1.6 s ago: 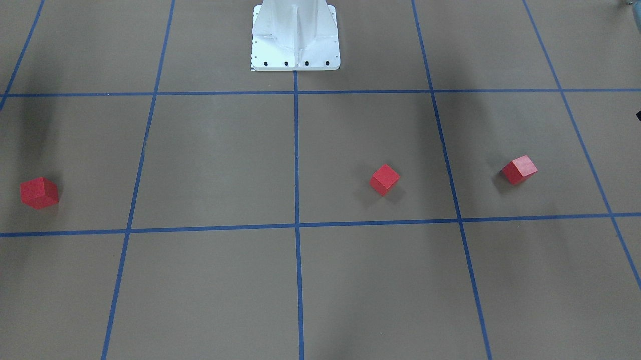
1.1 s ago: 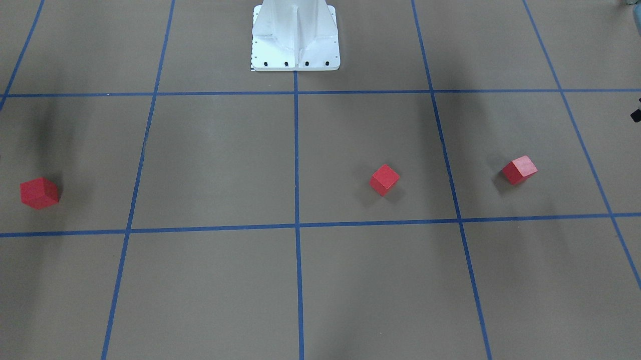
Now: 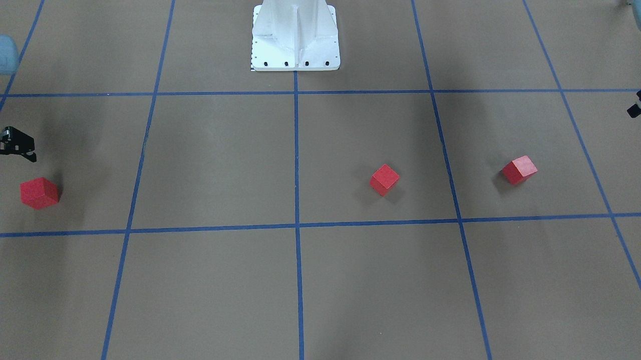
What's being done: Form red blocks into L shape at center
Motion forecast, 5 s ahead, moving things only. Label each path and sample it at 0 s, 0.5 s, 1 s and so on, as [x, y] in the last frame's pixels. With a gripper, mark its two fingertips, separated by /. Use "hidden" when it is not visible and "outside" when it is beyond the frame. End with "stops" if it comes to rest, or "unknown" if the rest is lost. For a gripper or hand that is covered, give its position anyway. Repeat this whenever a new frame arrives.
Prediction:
red block: [39, 193] [39, 193] [39, 193] [39, 193] [39, 193] [39, 193] [57, 189] [109, 180] [178, 168] [247, 157] [279, 153]
robot's right gripper: [37, 159]/outside [47, 163]/[6, 174] [51, 174]/[11, 186] [54, 176]/[15, 188] [56, 181]/[17, 192] [53, 184]/[25, 192] [62, 182]/[39, 188] [135, 163]/[113, 167] [236, 142]/[216, 143] [279, 143]/[259, 143] [293, 149]/[273, 148]

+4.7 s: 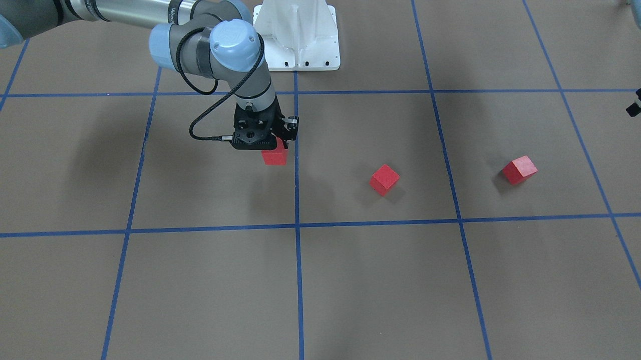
red block: [274, 152] [282, 154] [289, 155] [292, 153] [293, 153] [295, 153] stops
robot's left gripper: outside/[630, 114] outside/[630, 114] outside/[630, 114] outside/[630, 113] outside/[630, 113] outside/[630, 113] outside/[630, 113] outside/[630, 112] outside/[623, 113] [562, 123]/[534, 129] [431, 138]/[404, 151]
robot's right gripper: [286, 146]/[266, 146] [297, 150]/[277, 149] [300, 150]/[280, 149] [302, 148]/[283, 148] [303, 149]/[284, 148] [306, 149]/[286, 148] [307, 149]/[287, 148] [312, 148]/[283, 147] [313, 142]/[278, 141] [258, 133]/[219, 133] [210, 143]/[169, 144]

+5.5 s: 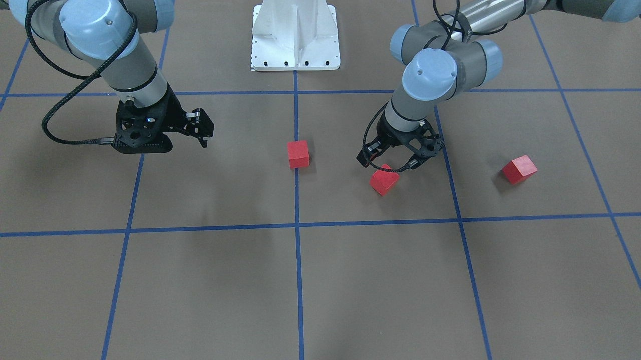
red block: [385, 180] [385, 180] [385, 180] [385, 180] [385, 180] [386, 180] [366, 181] [343, 182] [323, 181] [311, 178] [306, 176]
robot's left gripper: [390, 147]/[365, 164] [390, 154]/[365, 173] [391, 162]/[368, 180] [391, 168]/[370, 184] [392, 174]/[374, 188] [392, 176]/[376, 189] [382, 179]/[365, 187] [354, 178]/[334, 180] [332, 189]/[312, 189] [319, 184]/[299, 185] [314, 179]/[294, 180]
robot's right gripper: [205, 144]/[164, 145] [205, 144]/[164, 146] [205, 144]/[165, 145] [206, 143]/[165, 144] [205, 144]/[164, 145] [205, 145]/[164, 146] [204, 145]/[164, 146] [197, 146]/[156, 147] [192, 147]/[152, 148] stops

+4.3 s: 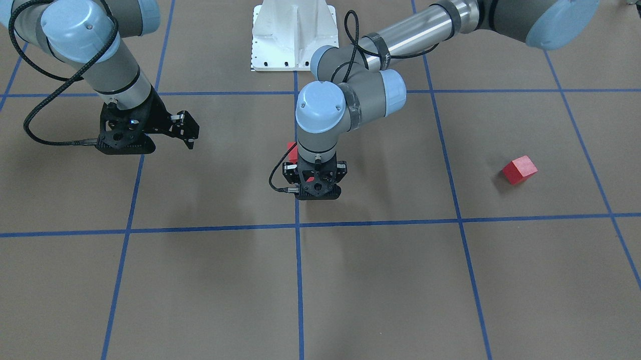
red block: [312, 179] [308, 177] [304, 175] [301, 173] hidden hidden hidden hidden hidden hidden hidden
robot's left gripper: [323, 188]/[303, 188] [315, 180]/[295, 181] [312, 177]/[292, 179] [310, 176]/[291, 177] [309, 175]/[289, 176] [309, 175]/[289, 175] [309, 175]/[289, 175] [308, 173]/[288, 173] [308, 172]/[288, 172] [308, 172]/[288, 172] [315, 171]/[280, 171]

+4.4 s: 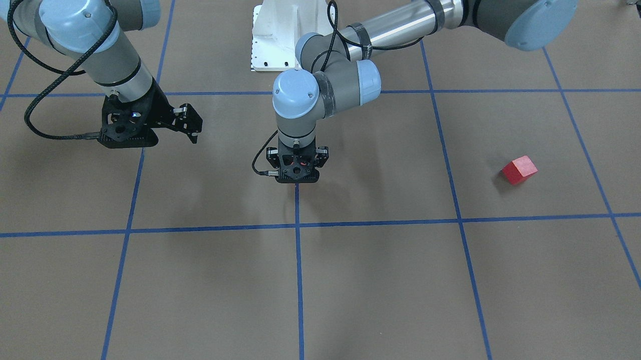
robot's left gripper: [308, 172]/[288, 172] [315, 171]/[281, 172] [321, 159]/[284, 158] [408, 143]/[372, 145] [508, 148]/[475, 157] [540, 149]/[511, 162] [545, 153]/[518, 167] [542, 164]/[516, 178] [541, 170]/[516, 185] [538, 171]/[514, 185] [532, 169]/[510, 182]

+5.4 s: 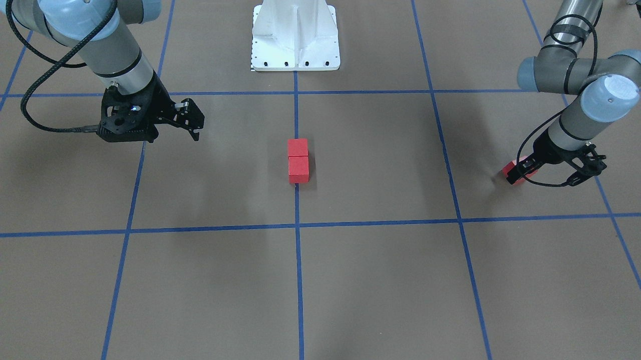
red block: [520, 170] [520, 170] [516, 169] [511, 167] [494, 169] [438, 176] [362, 161] [341, 162] [332, 165] [325, 167] [322, 166]
robot's left gripper: [533, 169]/[510, 182] [531, 170]/[511, 181] [530, 171]/[511, 181] [525, 173]/[510, 180] [509, 170]/[497, 179] [444, 174]/[437, 190] [364, 155]/[360, 172] [336, 159]/[335, 177] [333, 161]/[334, 179] [329, 158]/[331, 176] [326, 157]/[329, 175]
robot's right gripper: [197, 138]/[156, 140] [196, 138]/[156, 139] [195, 138]/[155, 140] [195, 139]/[154, 140] [194, 139]/[153, 141] [192, 140]/[152, 142] [185, 143]/[145, 143] stops

